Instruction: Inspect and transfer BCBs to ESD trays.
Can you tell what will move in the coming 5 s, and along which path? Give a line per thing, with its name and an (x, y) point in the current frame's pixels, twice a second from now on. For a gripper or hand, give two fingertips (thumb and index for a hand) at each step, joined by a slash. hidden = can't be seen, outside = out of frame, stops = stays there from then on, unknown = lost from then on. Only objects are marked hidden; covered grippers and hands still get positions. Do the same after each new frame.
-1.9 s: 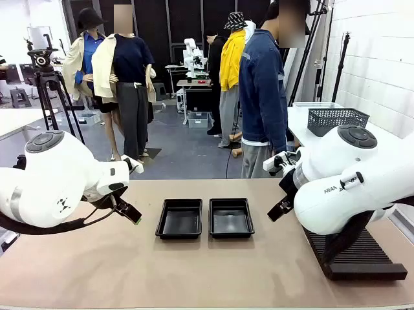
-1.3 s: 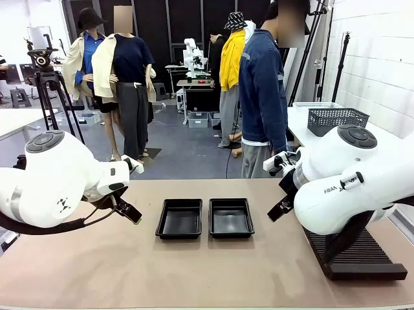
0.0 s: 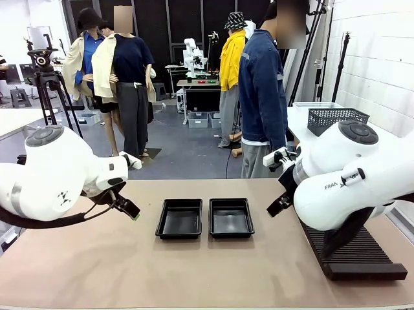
green circuit board: hidden hidden hidden hidden hidden hidden (327, 95) (325, 96) (321, 101) (312, 112) (307, 136)
hand on the right: outside (285, 159)/(281, 163) (315, 135)/(318, 139) (334, 121)/(340, 124) (335, 119)/(341, 123) (331, 108)/(336, 111) (327, 96)/(332, 99) (325, 95)/(329, 99) (321, 99)/(325, 103) (310, 108)/(314, 113) (305, 130)/(309, 136)
hand on the left: outside outside outside outside outside outside (322, 91)/(327, 96) (321, 93)/(331, 95) (318, 96)/(331, 99) (306, 114)/(312, 120) (292, 134)/(290, 143)
robot's left gripper: (136, 218)/(116, 206) (142, 189)/(122, 183) (119, 167)/(103, 171) (76, 147)/(65, 161) (53, 144)/(50, 165) (43, 144)/(43, 165) stops
robot's right gripper: (291, 201)/(271, 215) (294, 179)/(273, 188) (311, 165)/(291, 163) (353, 148)/(342, 134) (382, 151)/(385, 131) (388, 159)/(397, 138) stops

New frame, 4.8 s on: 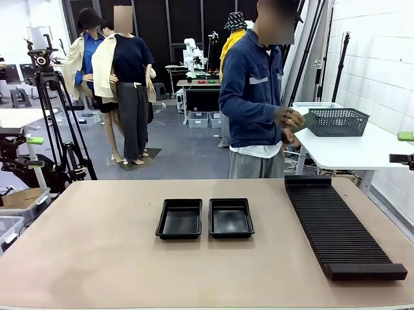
green circuit board: (303, 121) (312, 158) (322, 194) (331, 206) (333, 210) stops
hand on the right: (301, 117)/(304, 121) (312, 150)/(315, 157) (323, 183)/(327, 192) (334, 196)/(337, 205) (337, 200)/(345, 213) (299, 174)/(303, 185) (269, 154)/(268, 164) (290, 139)/(290, 147) (332, 114)/(336, 119) (339, 119)/(346, 123) (342, 115)/(348, 117)
robot's right gripper: (388, 159)/(397, 137) (388, 159)/(397, 137) (388, 159)/(397, 137) (388, 159)/(397, 137) (388, 159)/(397, 137) (388, 159)/(397, 137) (388, 159)/(397, 137) (375, 152)/(381, 133) (362, 152)/(362, 140) (353, 148)/(352, 146) (346, 154)/(348, 163)

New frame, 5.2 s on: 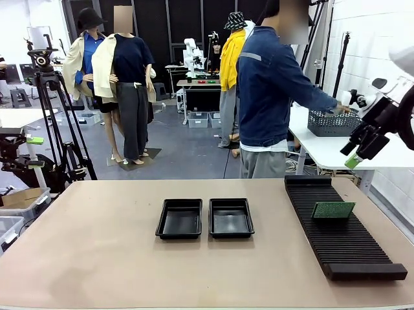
green circuit board: hidden (334, 94) (331, 98) (332, 101) (321, 96) (320, 102) (313, 119) (312, 169) (318, 188) stops
hand on the right: (344, 109)/(350, 111) (339, 95)/(343, 98) (336, 96)/(340, 97) (336, 99)/(342, 101) (320, 92)/(324, 94) (316, 97)/(320, 102) (308, 111)/(311, 118) (309, 158)/(311, 167) (316, 178)/(319, 185) stops
hand on the left: outside (318, 92)/(323, 96) (320, 94)/(327, 97) (322, 95)/(329, 98) (325, 92)/(331, 98) (310, 105)/(310, 110) (297, 116)/(293, 121) (291, 121)/(288, 131) (289, 125)/(287, 136) stops
robot's right gripper: (343, 155)/(347, 167) (344, 166)/(354, 181) (351, 168)/(364, 185) (351, 168)/(363, 185) (351, 168)/(363, 185) (349, 167)/(359, 184) (343, 172)/(353, 189) (340, 176)/(349, 193) (412, 176)/outside outside outside

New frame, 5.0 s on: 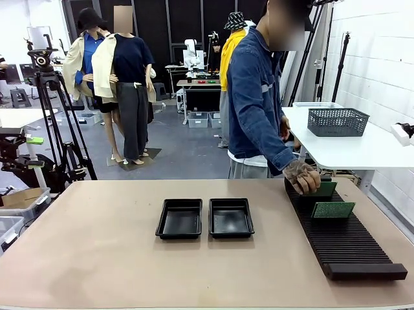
hand on the right: (316, 179)/(319, 187) (299, 145)/(305, 152) (311, 130)/(315, 137) (322, 115)/(325, 122) (336, 101)/(339, 108) (339, 121)/(345, 126) outside outside (339, 100)/(342, 105) (328, 87)/(332, 90) (327, 96)/(331, 99)
hand on the left: (289, 127)/(287, 138) (287, 125)/(285, 135) outside outside (293, 115)/(289, 119) (298, 116)/(295, 120) (301, 115)/(298, 119) (301, 113)/(297, 117) (304, 106)/(302, 110) (322, 81)/(325, 86) (318, 92)/(324, 96)
robot's right gripper: outside outside outside (398, 174)/outside (362, 177)/(375, 196) (340, 181)/(350, 200) (333, 183)/(342, 201) (329, 191)/(339, 208) (327, 197)/(336, 214) (327, 197)/(336, 213) (329, 202)/(335, 213)

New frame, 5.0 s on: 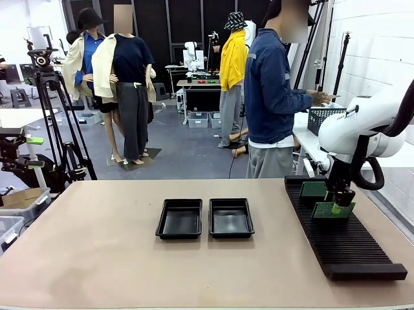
green circuit board: (333, 210) (332, 208) (332, 208) (332, 208) (332, 208) (332, 207) (333, 200) (330, 187) (317, 182) (304, 177) (282, 183)
hand on the left: (318, 92)/(324, 96) (318, 92)/(324, 96) (323, 87)/(326, 91) (324, 88)/(330, 92) (325, 89)/(331, 91) (326, 89)/(332, 91) (326, 89)/(332, 91) (325, 89)/(332, 91) outside outside outside
robot's right gripper: (329, 202)/(335, 213) (330, 207)/(332, 210) (331, 209)/(332, 209) (332, 209)/(332, 209) (332, 208)/(332, 209) (332, 208)/(332, 209) (333, 200)/(333, 201) (331, 186)/(331, 187) (326, 179)/(326, 179) (304, 176)/(303, 176) (280, 181)/(280, 181)

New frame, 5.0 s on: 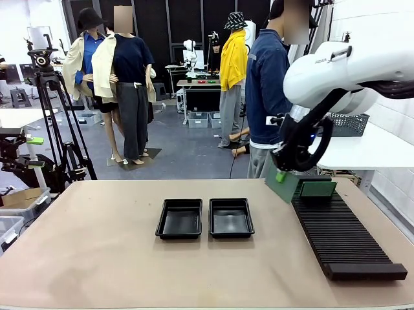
green circuit board: (282, 183) (248, 186) (220, 195) (201, 200) (186, 201) (176, 206) (174, 212) stops
robot's right gripper: (280, 181)/(280, 181) (247, 183)/(247, 183) (219, 191)/(218, 191) (200, 196)/(199, 196) (186, 194)/(185, 194) (176, 201)/(175, 200) (175, 205)/(174, 204) stops

